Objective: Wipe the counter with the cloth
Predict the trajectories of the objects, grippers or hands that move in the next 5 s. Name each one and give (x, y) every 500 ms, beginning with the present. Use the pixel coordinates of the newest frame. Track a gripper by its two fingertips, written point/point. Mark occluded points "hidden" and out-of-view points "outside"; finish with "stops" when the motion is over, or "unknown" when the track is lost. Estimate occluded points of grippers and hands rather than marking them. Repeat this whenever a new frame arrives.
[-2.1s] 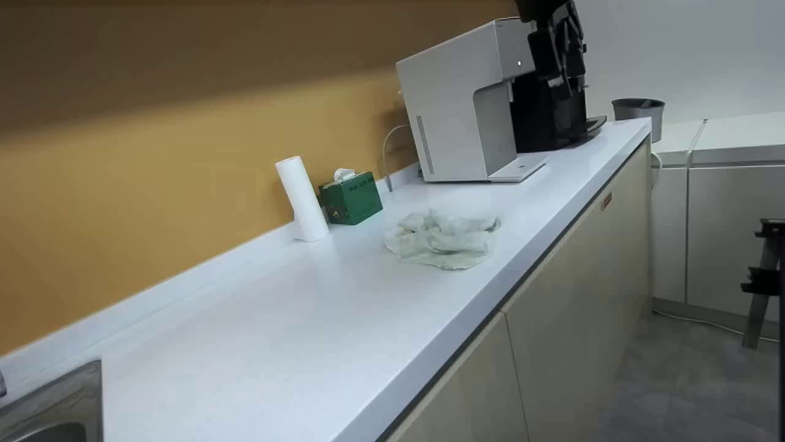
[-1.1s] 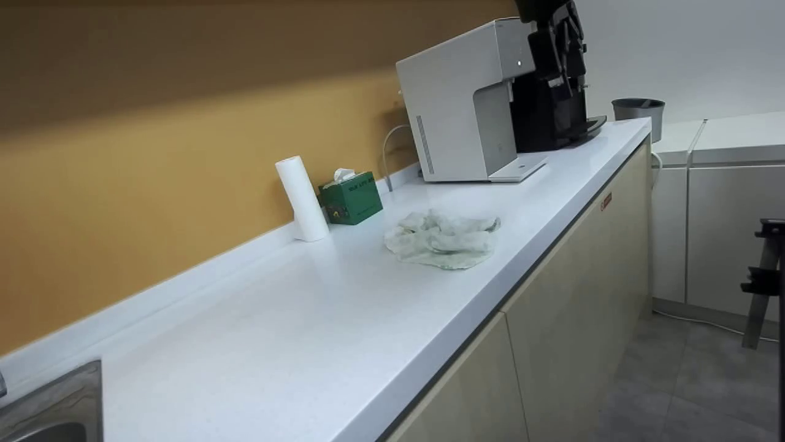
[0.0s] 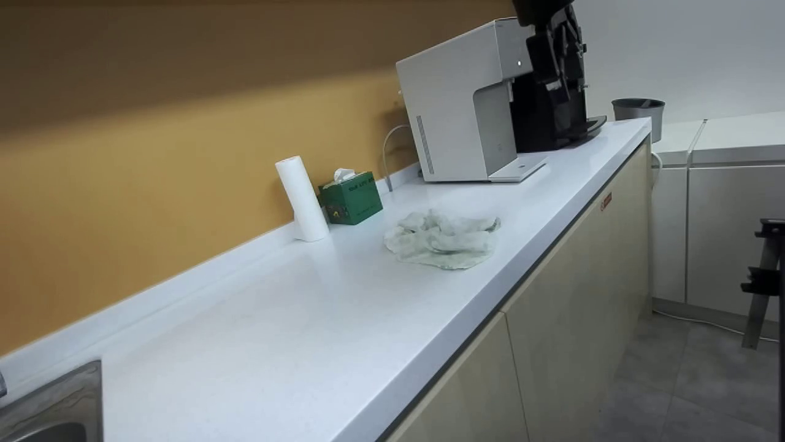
pale green cloth: (443, 239) (443, 239) (443, 239) (443, 240) (443, 240) (443, 240) (446, 243) (453, 246) (453, 271) (448, 314) (422, 312)
gripper: (575, 78)/(562, 101) (527, 125)/(513, 147) (488, 177)/(473, 201) (472, 208)/(456, 234) (457, 230)/(439, 255) (445, 241)/(434, 252) (454, 240)/(453, 241) (469, 243)/(468, 244) (452, 271)/(451, 272) (439, 319)/(438, 321) (404, 324)/(403, 325)

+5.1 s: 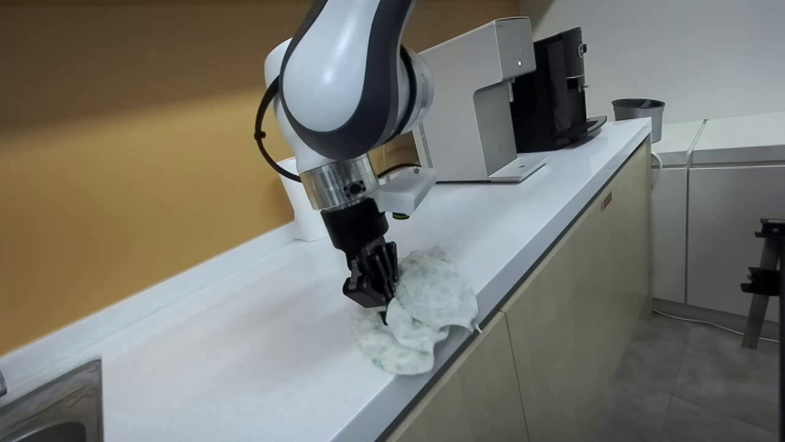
pale green cloth: (413, 308) (398, 295) (391, 287) (387, 276) (381, 261) (386, 247) (399, 235) (430, 222) (439, 229) (419, 256) (392, 289)
gripper: (392, 319)/(391, 321) (373, 297)/(372, 298) (372, 298)/(371, 299) (366, 278)/(365, 279) (361, 262)/(360, 263) (363, 256)/(361, 257) (383, 239)/(382, 240) (424, 221)/(422, 222) (431, 230)/(430, 231) (396, 277)/(394, 277) (376, 304)/(374, 304)

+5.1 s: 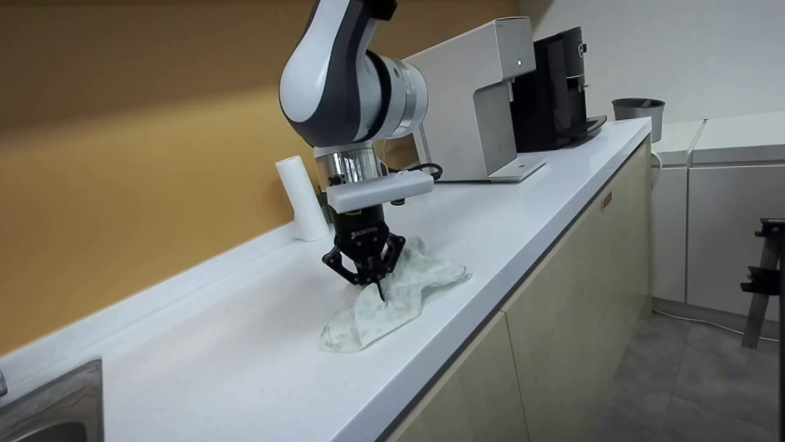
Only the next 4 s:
pale green cloth: (389, 293) (417, 255) (463, 217) (496, 195) (501, 193) (480, 203) (437, 225) (410, 236) (400, 241)
gripper: (377, 303)/(374, 303) (403, 260)/(402, 260) (459, 214)/(457, 214) (507, 191)/(506, 191) (499, 195)/(497, 195) (471, 207)/(469, 208) (420, 236)/(418, 236) (392, 249)/(378, 258) (378, 232)/(347, 253)

